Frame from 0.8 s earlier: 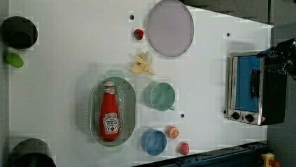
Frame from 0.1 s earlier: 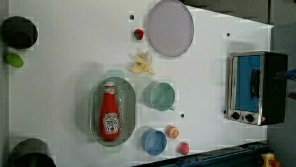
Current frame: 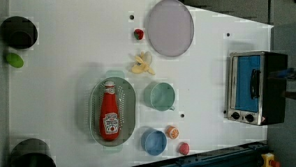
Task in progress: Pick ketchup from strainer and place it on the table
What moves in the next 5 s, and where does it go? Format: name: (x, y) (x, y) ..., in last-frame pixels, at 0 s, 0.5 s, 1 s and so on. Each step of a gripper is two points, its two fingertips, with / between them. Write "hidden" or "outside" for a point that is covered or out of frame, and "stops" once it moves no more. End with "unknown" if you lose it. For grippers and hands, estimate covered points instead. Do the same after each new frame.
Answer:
red ketchup bottle: (109, 113) (109, 113) (109, 113) (109, 113) (110, 112) (111, 109) (111, 108) (120, 113) (140, 108) (181, 86) (223, 63)
black robot gripper: (269, 76)/(282, 94) (211, 96)/(221, 113) (160, 111)/(168, 127) (132, 112)/(141, 123) (114, 112)/(126, 118) (104, 111)/(118, 114) (104, 110)/(118, 114) (112, 114)/(128, 119) (131, 108)/(147, 115) (173, 85)/(189, 94) (215, 61)/(230, 73)

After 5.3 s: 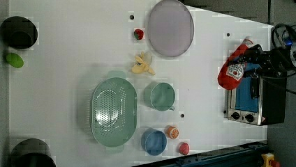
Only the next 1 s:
red ketchup bottle: (234, 66) (230, 74) (215, 76)
black robot gripper: (228, 63)/(242, 75) (224, 72)/(237, 82) (209, 74)/(220, 84)

